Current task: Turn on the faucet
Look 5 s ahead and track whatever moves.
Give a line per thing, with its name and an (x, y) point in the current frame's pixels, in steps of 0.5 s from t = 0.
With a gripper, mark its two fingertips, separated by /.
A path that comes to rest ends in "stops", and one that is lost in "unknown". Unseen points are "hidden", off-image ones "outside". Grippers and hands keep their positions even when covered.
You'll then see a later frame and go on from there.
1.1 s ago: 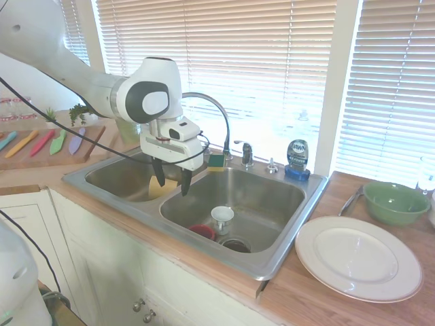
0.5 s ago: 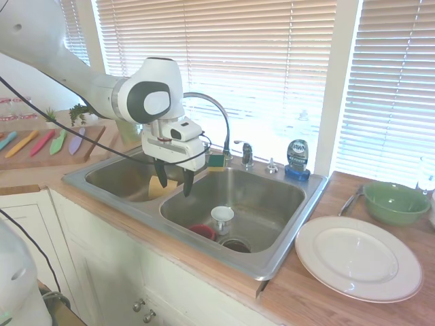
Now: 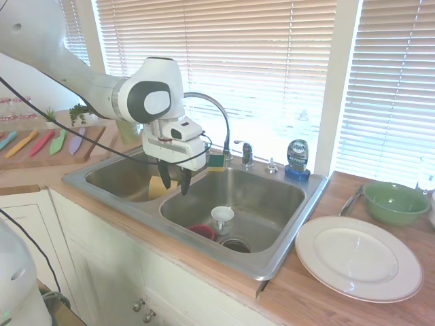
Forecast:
chrome faucet handle: (245, 146) (245, 146) (245, 146) (245, 146) (245, 146) (246, 144) (249, 141) stops
gripper: (187, 195)/(170, 188) (183, 194)/(175, 190) (195, 179)/(193, 179) (213, 165)/(211, 164) (227, 154)/(227, 154) (236, 148)/(236, 148) (245, 137)/(245, 137) (246, 130)/(246, 130) (235, 152)/(235, 152) (223, 158)/(223, 158) (213, 165)/(213, 165)

